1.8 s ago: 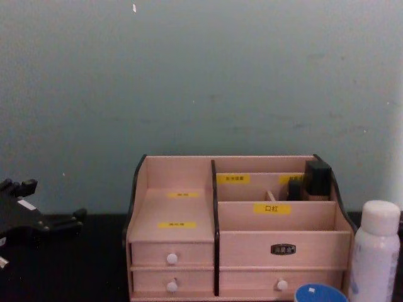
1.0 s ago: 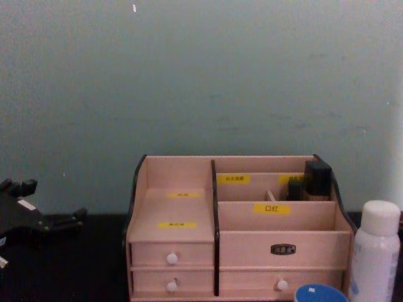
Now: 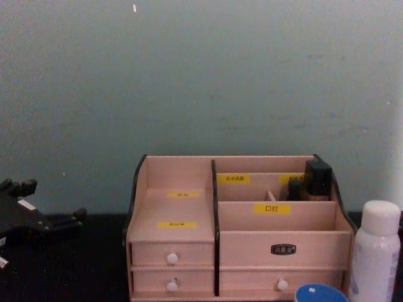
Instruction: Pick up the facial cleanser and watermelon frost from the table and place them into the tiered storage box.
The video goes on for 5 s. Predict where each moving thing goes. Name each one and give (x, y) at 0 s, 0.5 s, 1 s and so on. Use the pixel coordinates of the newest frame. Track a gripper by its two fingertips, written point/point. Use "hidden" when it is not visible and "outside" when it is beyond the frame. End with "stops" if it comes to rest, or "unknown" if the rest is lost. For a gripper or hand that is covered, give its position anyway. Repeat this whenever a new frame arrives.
white spray bottle: (374, 269) (374, 269) (374, 269) (374, 269) (374, 269) (374, 269) (373, 270) (378, 254) (376, 208) (346, 166) (304, 146)
robot's right gripper: (395, 218)/outside outside outside (364, 271)/outside (355, 265)/(400, 243) (359, 262)/(395, 245) (364, 260)/(391, 247) (372, 249)/(399, 237) (380, 192)/outside (341, 157)/(366, 147) (294, 136)/(318, 127)

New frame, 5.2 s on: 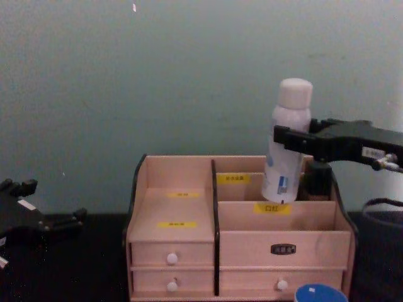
white spray bottle: (287, 140) (266, 137) (256, 142) (257, 156) (256, 166) (255, 173) (255, 180) stops
robot's right gripper: (279, 133)/(302, 125) (253, 124)/(277, 117) (249, 135)/(271, 128) (249, 147)/(272, 140) (248, 165)/(271, 158) (248, 175)/(270, 168) (245, 176)/(273, 167) (241, 178)/(278, 165) (251, 185)/(289, 171) (281, 214)/(318, 194) (309, 280)/(345, 251)

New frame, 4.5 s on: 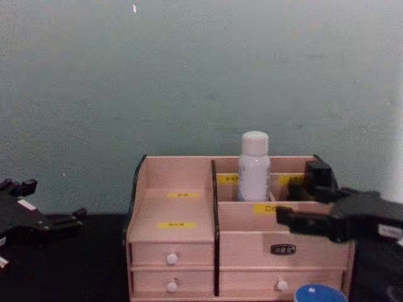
frosted cream jar with blue lid: (319, 301) (319, 301) (319, 301) (319, 301) (319, 301) (319, 301) (320, 301) (316, 299) (281, 250) (245, 202) (208, 184)
robot's right gripper: (281, 214)/(318, 194) (309, 280)/(345, 251) outside/(343, 280) outside/(338, 281) outside/(336, 287) outside/(336, 287) outside/(331, 291) outside/(329, 283) (281, 246)/(305, 223) (234, 194)/(259, 176) (192, 174)/(218, 158)

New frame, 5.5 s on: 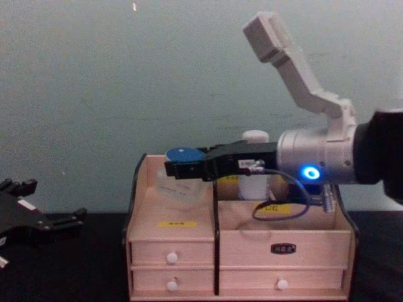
frosted cream jar with blue lid: (181, 176) (173, 181) (174, 189) stops
robot's right gripper: (170, 168)/(195, 155) (160, 173)/(185, 161) (161, 181)/(186, 169) (160, 182)/(186, 169) (156, 184)/(191, 166) (160, 170)/(195, 153) (196, 134)/(234, 120) (276, 124)/(317, 110) (350, 162)/(398, 148) (379, 212)/outside (375, 224)/outside

